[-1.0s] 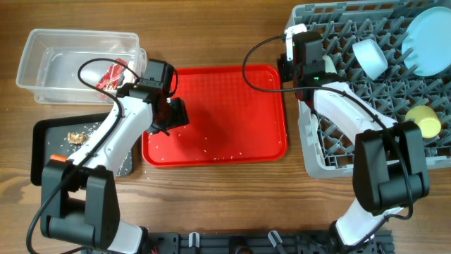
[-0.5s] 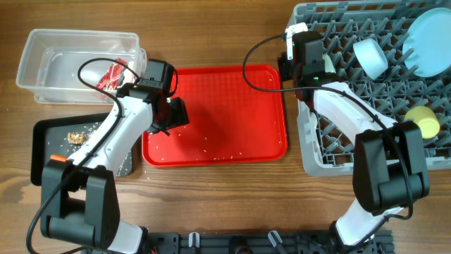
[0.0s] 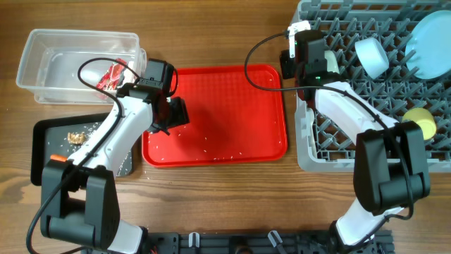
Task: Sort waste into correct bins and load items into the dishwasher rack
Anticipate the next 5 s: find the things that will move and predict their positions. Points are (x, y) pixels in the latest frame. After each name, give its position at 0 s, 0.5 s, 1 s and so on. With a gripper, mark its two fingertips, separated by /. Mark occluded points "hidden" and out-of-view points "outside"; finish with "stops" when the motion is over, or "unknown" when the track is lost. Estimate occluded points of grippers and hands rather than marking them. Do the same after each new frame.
robot's left gripper: (165, 123)/(185, 117) (160, 85)/(193, 79) (142, 115)/(179, 107) (119, 141)/(158, 135) (113, 149)/(153, 144) (113, 151)/(152, 145) (113, 151)/(152, 145) (113, 151)/(152, 145) (113, 151)/(152, 145) (113, 151)/(152, 145) (107, 153)/(147, 146)
robot's right gripper: (288, 53)/(303, 50) (299, 56)/(337, 51) (324, 92)/(364, 95) (329, 126)/(370, 127) (326, 125)/(366, 127) (338, 122)/(382, 123) (336, 125)/(380, 122) (325, 126)/(366, 123) (320, 130)/(359, 127) stops

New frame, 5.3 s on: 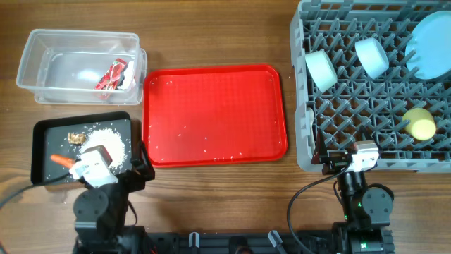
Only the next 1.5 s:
robot's left gripper: (105, 151)/(141, 141) (110, 135)/(145, 129) (115, 135)/(151, 132) (115, 135)/(151, 132)

